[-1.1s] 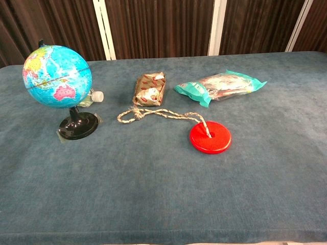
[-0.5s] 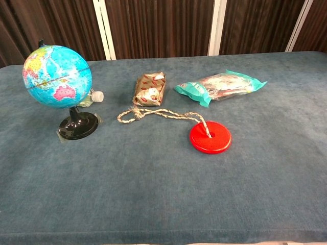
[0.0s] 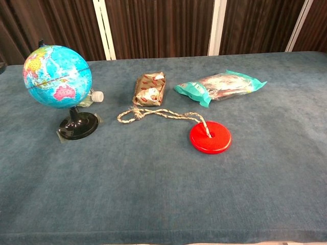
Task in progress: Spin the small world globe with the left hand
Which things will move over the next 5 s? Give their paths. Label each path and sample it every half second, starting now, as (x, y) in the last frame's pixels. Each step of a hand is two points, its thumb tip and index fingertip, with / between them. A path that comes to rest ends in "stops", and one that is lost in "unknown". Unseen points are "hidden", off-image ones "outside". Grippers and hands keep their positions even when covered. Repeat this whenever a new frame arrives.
left robot hand: (6, 64)/(0, 24) (35, 71)/(26, 27) (49, 74)/(40, 32) (44, 75)/(36, 34) (36, 78)/(26, 37) (28, 80)/(17, 41) (22, 80)/(12, 42) outside (45, 63)/(35, 21) (53, 70)/(43, 30) (45, 72)/(34, 33)

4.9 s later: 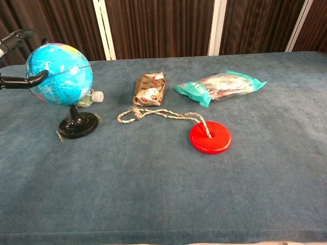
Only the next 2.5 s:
left robot hand: (48, 71)/(37, 33) (34, 75)/(21, 36) (32, 77)/(20, 41) (31, 78)/(19, 43) (17, 79)/(3, 43) outside

